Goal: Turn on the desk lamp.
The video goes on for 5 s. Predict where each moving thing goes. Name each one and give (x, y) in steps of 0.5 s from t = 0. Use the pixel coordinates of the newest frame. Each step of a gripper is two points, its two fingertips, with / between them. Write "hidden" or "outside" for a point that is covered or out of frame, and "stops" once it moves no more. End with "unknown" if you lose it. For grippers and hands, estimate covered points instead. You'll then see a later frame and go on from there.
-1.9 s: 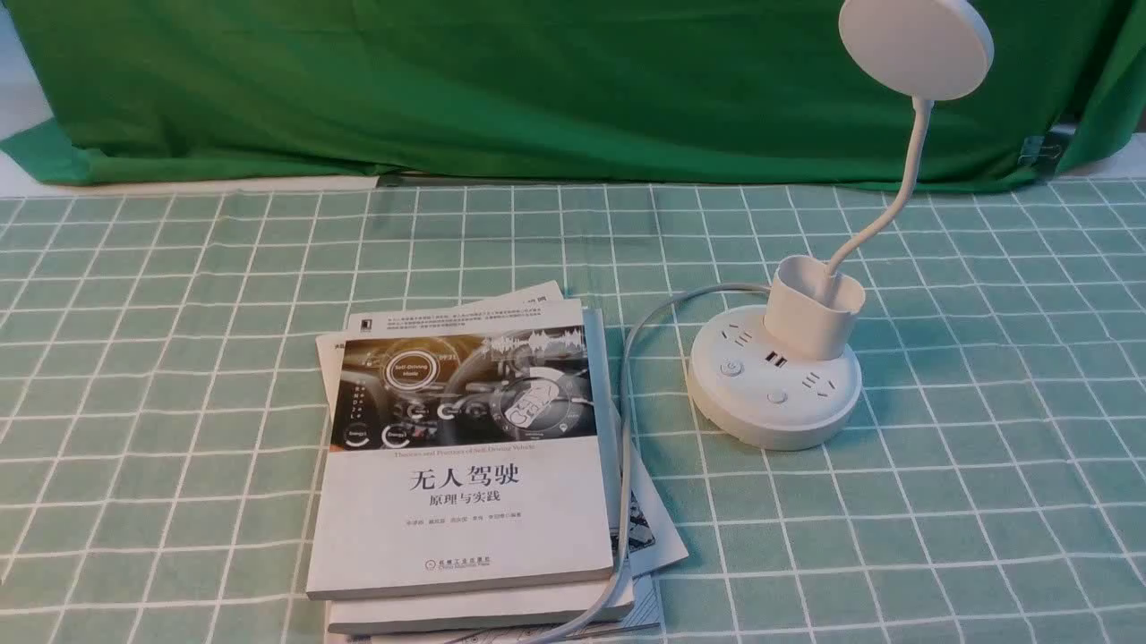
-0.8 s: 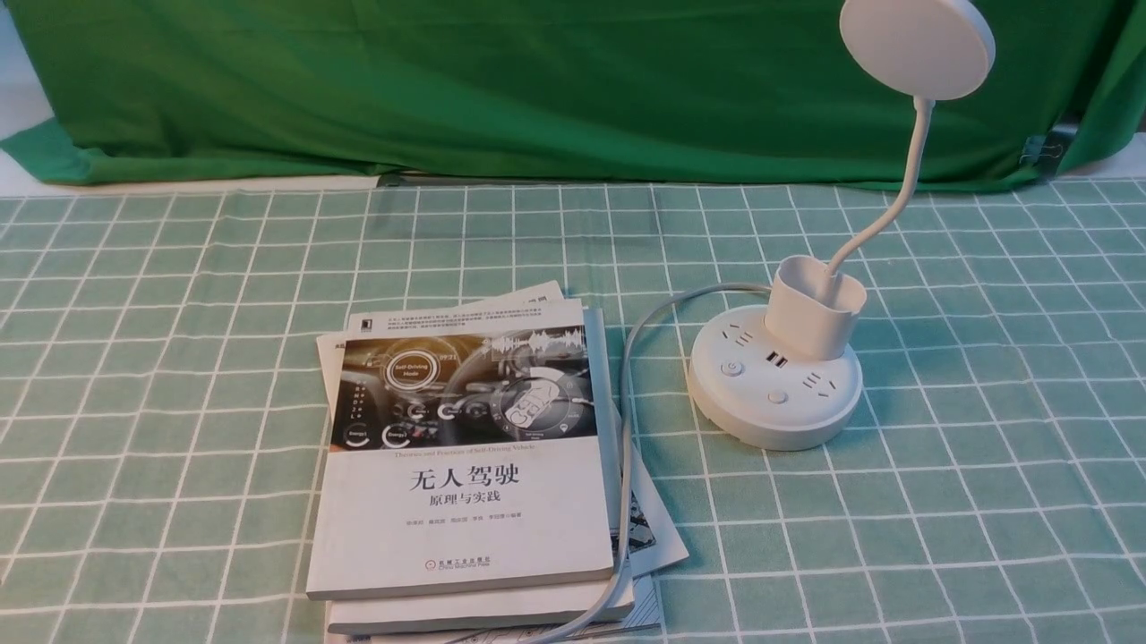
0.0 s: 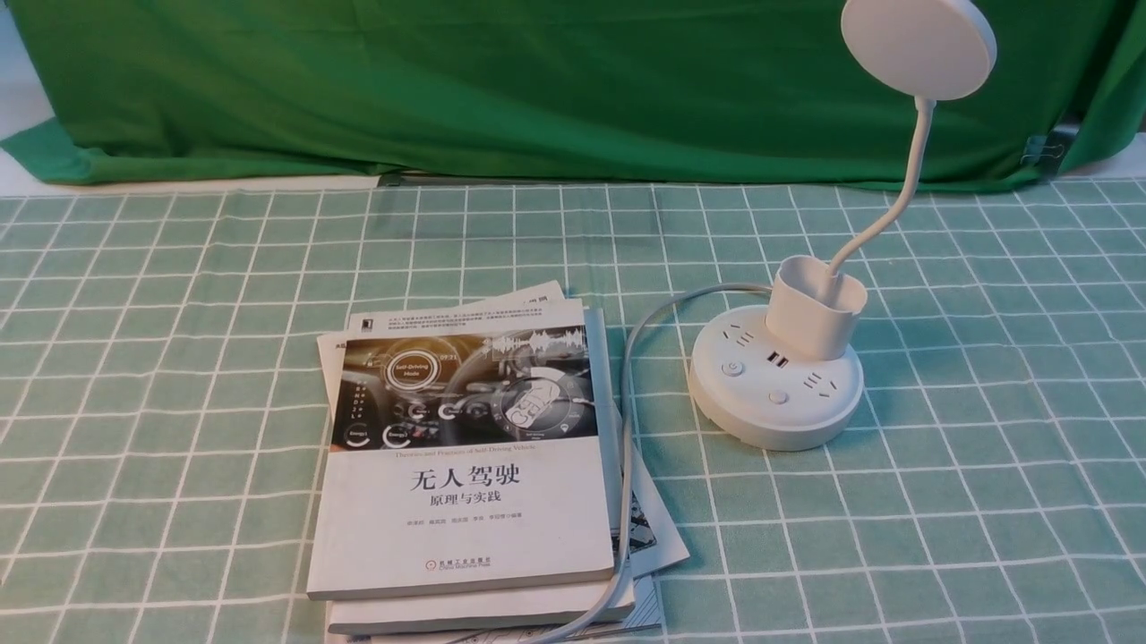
robot's right gripper: outside outside (898, 330)/(902, 326) (854, 332)/(859, 330) (828, 394)/(832, 393) (792, 395)/(796, 394) (783, 384)/(786, 383) (786, 383)/(790, 382) (777, 394)/(780, 393) (804, 333)/(807, 332) (970, 371)/(976, 369)

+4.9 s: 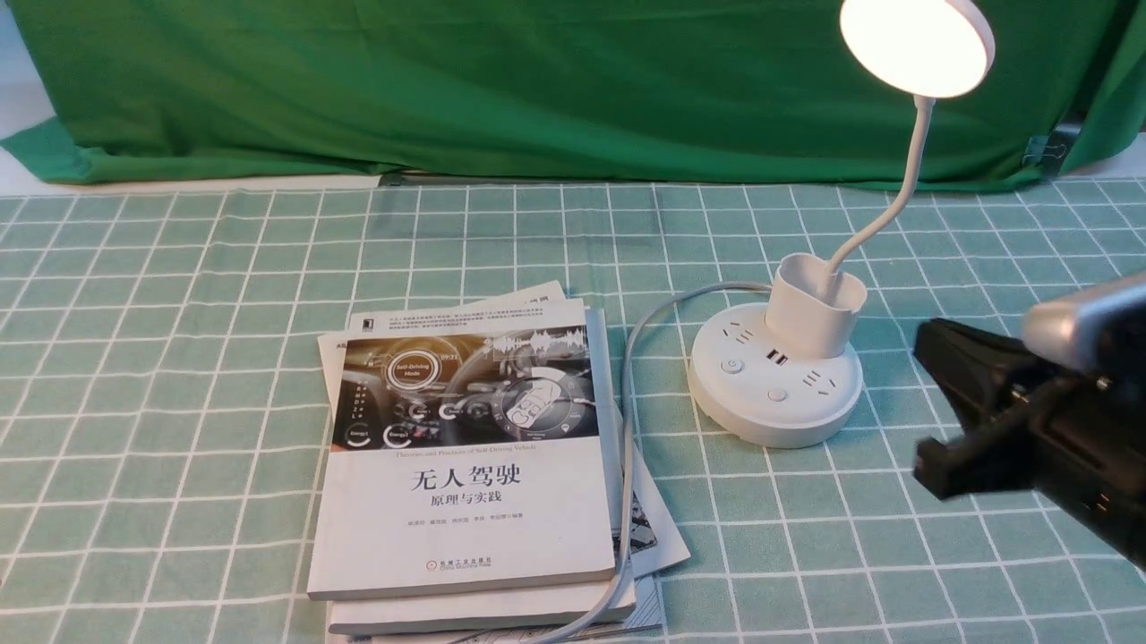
robot's right gripper: (934, 341)/(939, 340) (1104, 425)/(1117, 419) outside outside outside stops

